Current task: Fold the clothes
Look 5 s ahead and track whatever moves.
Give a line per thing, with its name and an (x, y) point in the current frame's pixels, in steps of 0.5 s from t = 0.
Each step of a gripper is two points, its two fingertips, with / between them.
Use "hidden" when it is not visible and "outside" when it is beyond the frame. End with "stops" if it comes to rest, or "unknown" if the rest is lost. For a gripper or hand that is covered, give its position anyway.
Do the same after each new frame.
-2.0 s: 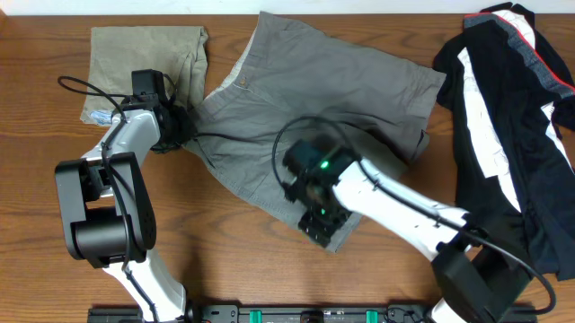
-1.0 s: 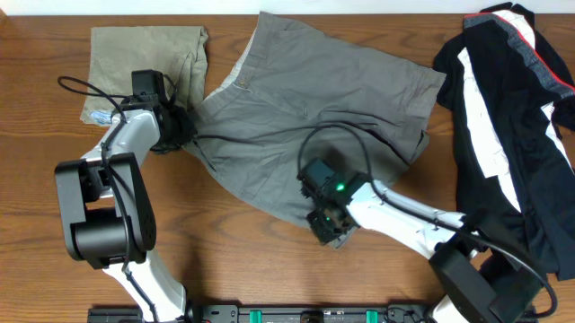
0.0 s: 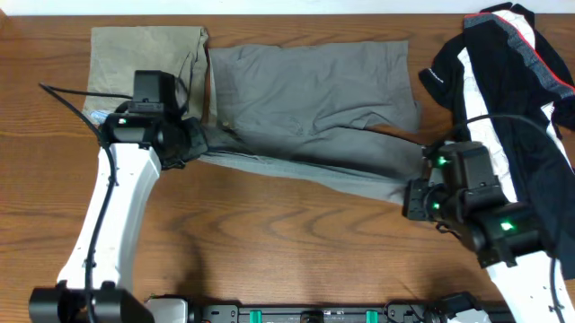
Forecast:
grey shorts: (314, 112) (310, 124) (306, 135) (308, 132) (313, 125) (311, 120) (307, 116) stops
robot's left gripper: (193, 145)/(194, 145) (184, 148)/(185, 148) (179, 152)/(180, 152) (188, 118)/(189, 117) (197, 88)/(198, 88) (199, 78)/(205, 76) (175, 86)/(214, 73) (189, 99)/(229, 93) (222, 92)/(256, 93) (227, 111)/(260, 111) (200, 112)/(238, 109)
robot's right gripper: (413, 188)/(413, 188) (439, 161)/(439, 161) (438, 147)/(438, 147) (415, 90)/(415, 90) (397, 68)/(397, 68) (391, 70)/(392, 70) (372, 67)/(413, 63) (368, 97)/(408, 96) (362, 103)/(398, 102) (355, 109)/(380, 108) (372, 122)/(376, 122)

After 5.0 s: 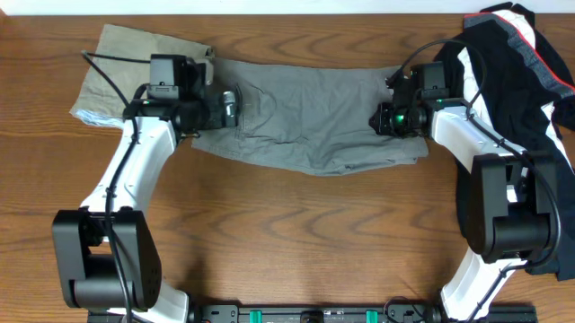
grey shorts: (307, 116) (307, 116) (307, 116) (307, 116) (309, 116) (296, 112) (322, 120) (334, 119) (345, 122) stops
robot's left gripper: (200, 112)/(238, 109) (186, 125)/(224, 120) (187, 138)/(221, 130) (213, 128)/(242, 120) (228, 127)/(229, 127) (214, 101)/(216, 100) (274, 102)/(276, 102) (319, 108)/(321, 109) (348, 124)/(349, 125) (337, 118)/(361, 131) (323, 112)/(359, 124)
robot's right gripper: (372, 122)/(376, 122) (376, 125)/(380, 125) (376, 124)/(380, 124) (376, 124)/(380, 124) (378, 125)/(379, 125) (366, 130)/(366, 130) (365, 130)/(365, 130) (364, 130)/(364, 130) (364, 130)/(364, 130) (375, 119)/(379, 120) (428, 83)/(439, 87)

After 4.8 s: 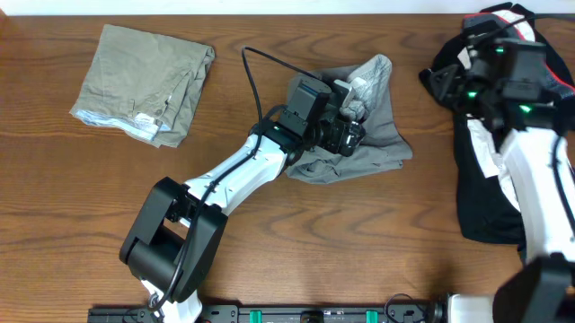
grey shorts: (347, 125) (347, 125) (347, 125) (347, 125) (355, 119) (356, 120) (358, 121) (359, 122) (359, 122) (354, 123) (315, 131)
robot's left gripper: (333, 115)/(365, 131) (281, 79)/(323, 88) (236, 84)/(278, 85) (236, 83)/(278, 85) (236, 83)/(279, 86) (236, 82)/(278, 86) (236, 84)/(278, 88) (231, 83)/(274, 86) (219, 89)/(264, 90) (222, 96)/(265, 96) (222, 96)/(265, 96)
robot's right gripper: (432, 76)/(441, 80) (398, 84)/(413, 86) (364, 89)/(380, 89) (382, 76)/(382, 76) (392, 87)/(429, 91) (401, 74)/(401, 74) (372, 145)/(372, 145) (376, 122)/(390, 127) (392, 133)/(419, 140) (391, 140)/(397, 141) (319, 149)/(338, 148)

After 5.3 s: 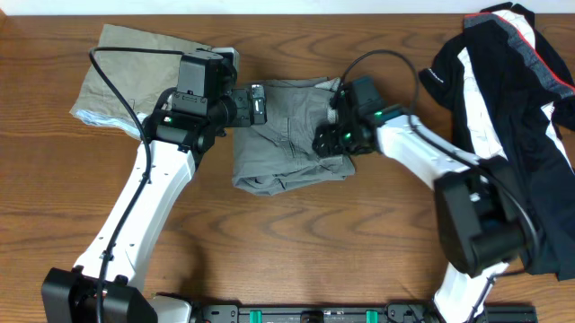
grey shorts: (291, 135) (291, 135) (291, 135) (290, 135) (289, 135) (289, 135) (291, 132) (298, 117) (298, 109) stops
robot's left gripper: (222, 96)/(265, 96) (252, 101)/(295, 107) (302, 121)/(341, 134) (310, 141)/(346, 157) (280, 139)/(324, 151) (223, 182)/(266, 175) (237, 183)/(277, 174) (240, 117)/(278, 112) (252, 103)/(289, 111) (301, 85)/(337, 103) (325, 112)/(357, 133)
robot's right gripper: (316, 144)/(345, 143) (407, 84)/(445, 98) (434, 92)/(470, 111) (433, 94)/(470, 113) (435, 96)/(473, 113) (435, 96)/(473, 113) (435, 97)/(473, 114) (434, 98)/(473, 115) (434, 98)/(473, 115) (434, 102)/(472, 119) (433, 103)/(472, 119)

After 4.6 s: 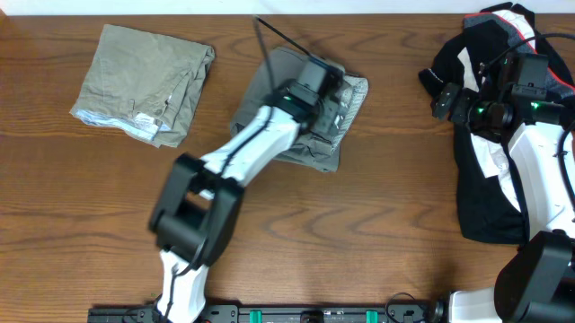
grey shorts: (298, 109) (298, 109) (296, 106) (286, 94) (275, 92) (254, 79) (233, 60) (188, 41) (159, 24) (165, 24) (166, 31)
robot's left gripper: (306, 98)/(340, 116) (324, 115)/(355, 137) (315, 110)/(340, 132) (323, 114)/(325, 116) (305, 113)/(306, 114) (271, 56)/(272, 57) (215, 28)/(216, 28) outside outside outside (113, 10)/(113, 9)

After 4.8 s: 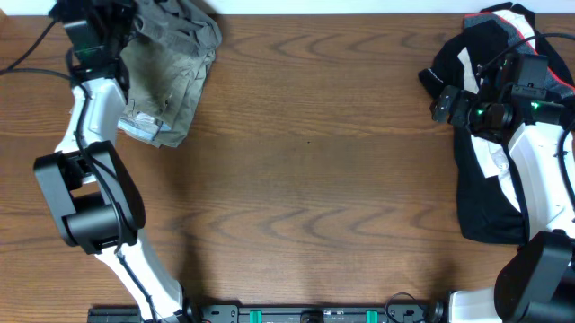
grey shorts: (169, 24) (161, 40) (152, 56) (146, 68) stops
robot's left gripper: outside (115, 32)/(115, 31) (118, 103)/(131, 70) (111, 122)/(136, 93) (69, 43)/(116, 35) (104, 44)/(145, 43) (120, 80)/(158, 78) (110, 63)/(151, 61) (145, 47)/(185, 50) (166, 72)/(202, 76) (156, 36)/(197, 43)

